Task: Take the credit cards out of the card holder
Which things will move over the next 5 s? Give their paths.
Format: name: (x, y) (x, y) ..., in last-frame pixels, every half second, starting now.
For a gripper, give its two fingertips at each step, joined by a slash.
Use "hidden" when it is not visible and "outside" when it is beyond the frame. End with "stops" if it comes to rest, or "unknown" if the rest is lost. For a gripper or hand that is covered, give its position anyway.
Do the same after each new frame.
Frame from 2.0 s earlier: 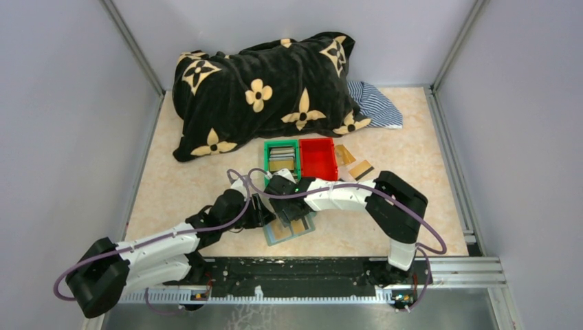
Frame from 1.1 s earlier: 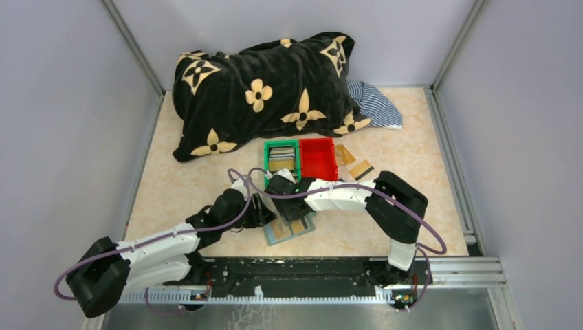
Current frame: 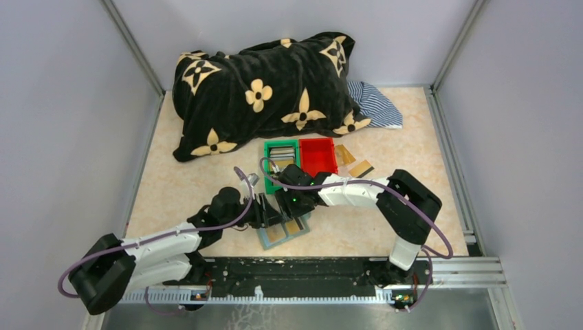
grey-blue card holder: (282, 230) (278, 226) (284, 219) (286, 217) stops
gold card with black stripe: (293, 226) (289, 224) (294, 219) (296, 217) stops
robot's left gripper: (280, 219)/(287, 219) (283, 207)/(289, 207) (276, 202)/(282, 203) (279, 205)/(285, 206) (277, 225)/(283, 225) (286, 223)/(292, 225) (289, 223)/(294, 225) (289, 220)/(296, 221) stops
robot's right gripper: (285, 221)/(296, 215) (282, 218)/(294, 214) (289, 211)/(302, 209) (297, 210)/(311, 209) stops

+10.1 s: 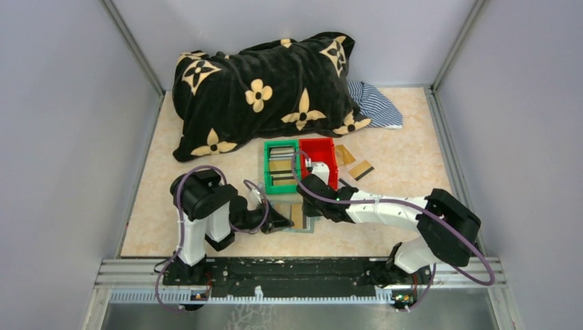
grey-blue card holder: (290, 216) (290, 216) (287, 217) (285, 217) (283, 216) (282, 215) (281, 215) stops
gold card with black stripe: (298, 216) (298, 216) (295, 216) (293, 216) (290, 216) (290, 215) (289, 215) (288, 214) (286, 213) stops
robot's left gripper: (294, 223)/(294, 223) (293, 222)/(293, 222) (290, 223)/(290, 223) (288, 222)/(288, 222) (284, 221)/(284, 221) (283, 220)/(283, 220) (283, 220)/(283, 220) (282, 220)/(282, 220) (279, 217)/(279, 217) (276, 214)/(276, 214) (275, 211)/(275, 211)
robot's right gripper: (304, 207)/(307, 207) (309, 217)/(309, 217) (307, 218)/(307, 218) (306, 219)/(306, 219) (303, 218)/(303, 218) (301, 218)/(301, 218) stops

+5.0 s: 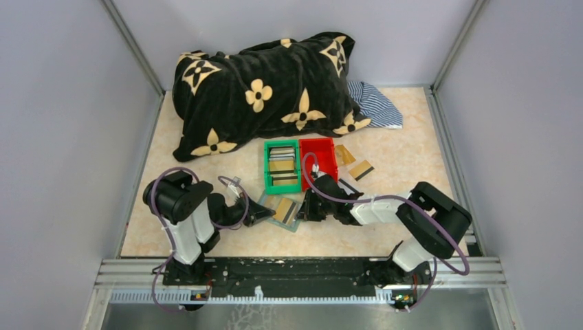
grey-blue card holder: (279, 211) (280, 212) (283, 212) (288, 211) (292, 211) stops
gold card with black stripe: (284, 211) (285, 211) (286, 209) (284, 200) (280, 204) (284, 210) (289, 213) (292, 211) (282, 223) (284, 236) (285, 240)
robot's left gripper: (275, 211)/(275, 211) (275, 213)/(275, 213) (275, 212)/(275, 212) (273, 198)/(273, 198) (267, 202)/(267, 202) (273, 204)/(273, 204) (277, 208)/(277, 208) (281, 205)/(281, 205) (282, 205)/(282, 205) (275, 200)/(277, 209) (276, 215)/(281, 221)
robot's right gripper: (297, 217)/(297, 217) (300, 218)/(300, 218) (302, 218)/(302, 218) (309, 214)/(309, 214) (315, 214)/(315, 214) (298, 198)/(310, 193) (287, 182)/(295, 170) (290, 199)/(295, 189) (288, 208)/(292, 198) (294, 219)/(300, 209) (294, 230)/(304, 220)

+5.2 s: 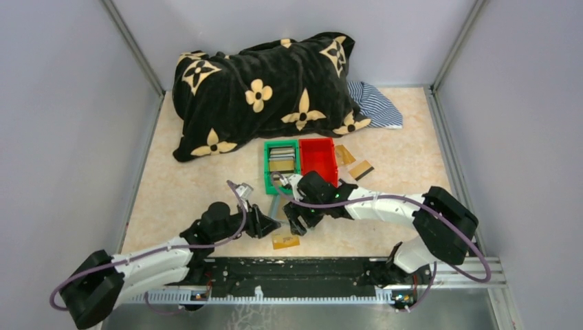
grey-blue card holder: (294, 211) (294, 211) (294, 211) (294, 211) (294, 211) (295, 211) (294, 211) (291, 211) (289, 208) (288, 203) (287, 202)
gold card with black stripe: (285, 240) (285, 240) (285, 240) (285, 240) (282, 235) (281, 225) (279, 217) (271, 211) (264, 203) (263, 197) (262, 196)
robot's left gripper: (273, 219)/(280, 223) (240, 190)/(249, 187) (231, 187)/(240, 183) (230, 189)/(246, 184) (226, 186)/(242, 180) (225, 186)/(242, 180) (230, 185)/(248, 180) (226, 185)/(244, 180) (225, 186)/(243, 182) (229, 185)/(248, 181) (233, 183)/(252, 179)
robot's right gripper: (292, 231)/(305, 219) (268, 238)/(289, 221) (295, 236)/(295, 236) (302, 245)/(302, 245) (277, 241)/(277, 241) (282, 222)/(282, 222) (302, 229)/(302, 229) (280, 221)/(280, 221) (259, 207)/(259, 207) (281, 215)/(281, 215) (297, 198)/(297, 198)

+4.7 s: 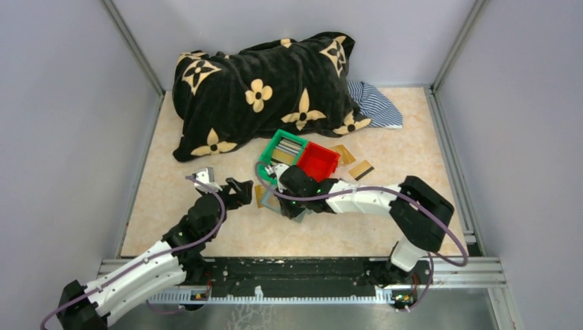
grey-blue card holder: (287, 202) (287, 202) (287, 202) (286, 202) (287, 203) (296, 208) (304, 213) stops
red bin: (313, 170) (317, 167) (319, 164) stops
robot's left gripper: (231, 184)/(250, 181) (233, 181)/(252, 178) (232, 180)/(251, 176) (245, 185)/(263, 185) (241, 185)/(257, 184) (244, 187)/(260, 186) (274, 193)/(286, 198) (286, 192)/(296, 199) (285, 193)/(294, 199) (284, 191)/(293, 198) (290, 201)/(297, 208)
robot's right gripper: (283, 212)/(283, 212) (305, 197)/(305, 197) (320, 192)/(320, 192) (291, 200)/(292, 200) (282, 201)/(282, 201) (295, 211)/(295, 211) (306, 215)/(307, 214) (309, 216)/(309, 216) (302, 213)/(302, 213) (301, 216)/(301, 216) (299, 217)/(300, 217)

